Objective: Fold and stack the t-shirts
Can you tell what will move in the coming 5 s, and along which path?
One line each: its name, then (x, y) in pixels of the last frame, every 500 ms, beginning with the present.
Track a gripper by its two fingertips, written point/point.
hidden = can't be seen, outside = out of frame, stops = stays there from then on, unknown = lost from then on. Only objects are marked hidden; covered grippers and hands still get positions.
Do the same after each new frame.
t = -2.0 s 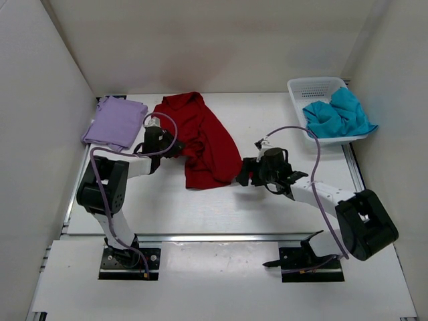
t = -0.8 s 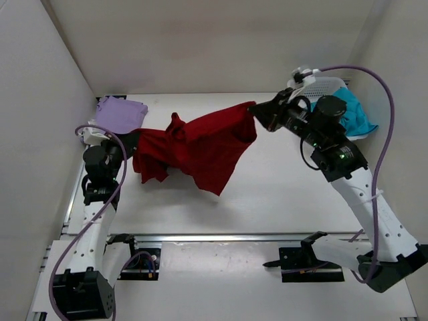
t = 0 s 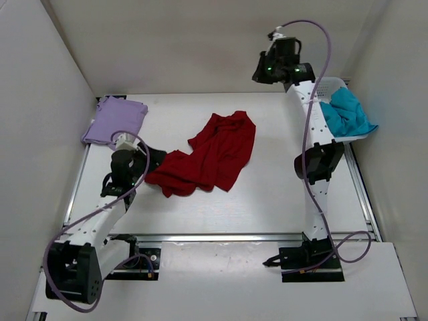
red t-shirt: (210, 154) (210, 154) (212, 154) (212, 154) (214, 153) (204, 145) (201, 155) (201, 157) (210, 155) (215, 154) (216, 154)
robot's left gripper: (159, 157)/(166, 152) (155, 185)/(164, 177) (164, 168)/(164, 168) (166, 167)/(166, 167) (159, 145)/(159, 145) (141, 107)/(141, 107) (131, 164)/(149, 155) (142, 180)/(153, 175) (195, 158)/(200, 157) (148, 179)/(158, 172) (164, 165)/(164, 165)
robot's right gripper: (250, 80)/(252, 80) (241, 164)/(250, 163) (232, 188)/(241, 190) (227, 185)/(231, 186) (252, 178)/(253, 178) (261, 182)/(262, 182) (268, 191)/(270, 191) (267, 187)/(268, 187) (273, 176)/(275, 176) (270, 180)/(271, 180) (268, 182)/(269, 182)

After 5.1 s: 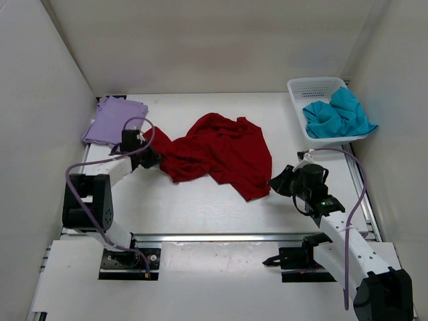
red t-shirt: (217, 154) (211, 157) (209, 157) (209, 157) (209, 157) (209, 157) (209, 157) (206, 150) (208, 138) (227, 117) (223, 131)
robot's left gripper: (162, 159)/(162, 159) (133, 156)/(145, 146) (130, 172)/(134, 169) (133, 187)/(137, 180) (133, 181)/(135, 175) (132, 183)/(135, 177) (133, 179)/(134, 176) (132, 173)/(132, 173) (120, 80)/(120, 80) (94, 61)/(94, 61) (144, 113)/(144, 113)
robot's right gripper: (268, 182)/(269, 182) (267, 183)/(269, 184) (267, 181)/(269, 181) (265, 182)/(266, 182) (264, 182)/(265, 183) (264, 183)/(265, 183) (263, 183)/(265, 183) (263, 183)/(265, 183) (299, 107)/(301, 107) (323, 16)/(326, 16) (285, 57)/(287, 57)

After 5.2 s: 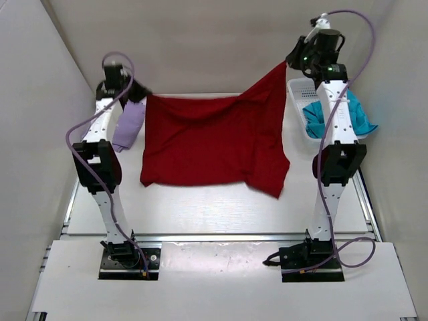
red t-shirt: (221, 137) (214, 46) (214, 88) (214, 132) (214, 155) (214, 157) (213, 150) (219, 138) (231, 122) (232, 118) (207, 129)
robot's left gripper: (149, 91)/(149, 91) (101, 29)/(101, 29) (134, 142)/(134, 142) (134, 172)/(134, 172) (139, 182)/(139, 182) (138, 180)/(138, 180) (137, 172)/(137, 172) (136, 157)/(136, 157) (94, 67)/(94, 67) (96, 63)/(96, 63) (133, 75)/(133, 75)
robot's right gripper: (286, 57)/(288, 57) outside (296, 141)/(297, 141) (289, 187)/(291, 187) (289, 217)/(291, 218) (287, 196)/(288, 196) (284, 158)/(286, 159) (284, 141)/(285, 142) (336, 63)/(338, 63) (319, 23)/(323, 23) (290, 63)/(292, 63)

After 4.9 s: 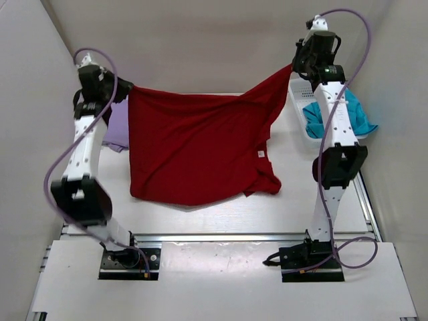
red t-shirt: (204, 143) (219, 80) (225, 85) (223, 132) (219, 136) (214, 140) (222, 66) (213, 122) (217, 149) (217, 154) (216, 149)
robot's left gripper: (130, 84)/(130, 84) (104, 37)/(104, 37) (123, 113)/(123, 113) (115, 106)/(115, 106) (109, 79)/(109, 79) (137, 87)/(137, 87) (98, 33)/(98, 33) (129, 128)/(129, 128) (134, 175)/(134, 175) (138, 183)/(138, 183) (139, 173)/(139, 173)
robot's right gripper: (292, 60)/(294, 60) outside (297, 97)/(298, 97) (329, 77)/(332, 76) (351, 21)/(355, 20) (282, 68)/(284, 67) outside (294, 132)/(295, 132) (292, 184)/(294, 184) (291, 208)/(293, 209) (292, 173)/(294, 174)

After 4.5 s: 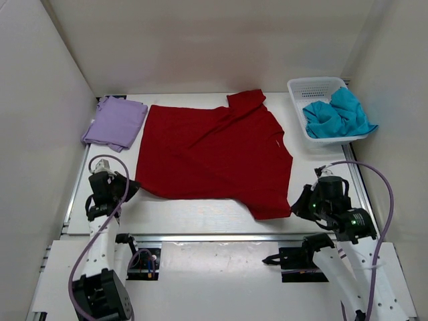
red t-shirt: (217, 154) (216, 149) (215, 144) (215, 141) stops
robot's left gripper: (138, 183)/(138, 183) (139, 173)/(139, 173) (139, 168)/(139, 168) (139, 158)/(139, 158) (138, 157)/(140, 154) (141, 170)/(145, 165) (141, 180)/(143, 175) (141, 175)/(141, 175) (142, 170)/(142, 170) stops
robot's right gripper: (291, 208)/(293, 209) (292, 173)/(294, 174) (288, 143)/(289, 144) (285, 131)/(287, 132) (283, 128)/(284, 129) (283, 127)/(284, 127) (277, 162)/(284, 168) (288, 171)/(295, 177) (290, 171)/(292, 172) (287, 172)/(291, 176) (291, 171)/(292, 172)

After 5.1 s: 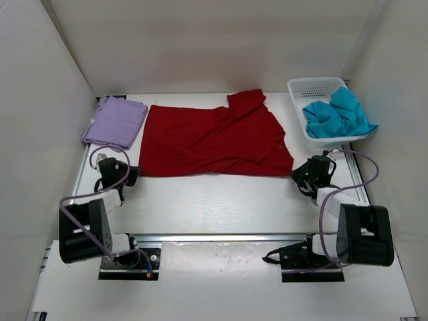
red t-shirt: (216, 139) (221, 142) (226, 145) (227, 146) (224, 149) (214, 156) stops
robot's left gripper: (140, 168)/(140, 168) (131, 175)/(131, 175) (149, 189)/(154, 182) (150, 180)/(152, 176) (143, 176)/(143, 176) (132, 196)/(133, 193) (155, 169)/(158, 167) (195, 183)/(197, 182) stops
robot's right gripper: (292, 172)/(293, 173) (305, 189)/(306, 190) (300, 193)/(301, 194) (296, 190)/(298, 192) (296, 190)/(297, 192) (293, 199)/(295, 201) (289, 175)/(290, 176) (255, 179)/(265, 182) (258, 179)/(265, 182) (258, 183)/(260, 184) (248, 160)/(249, 160)

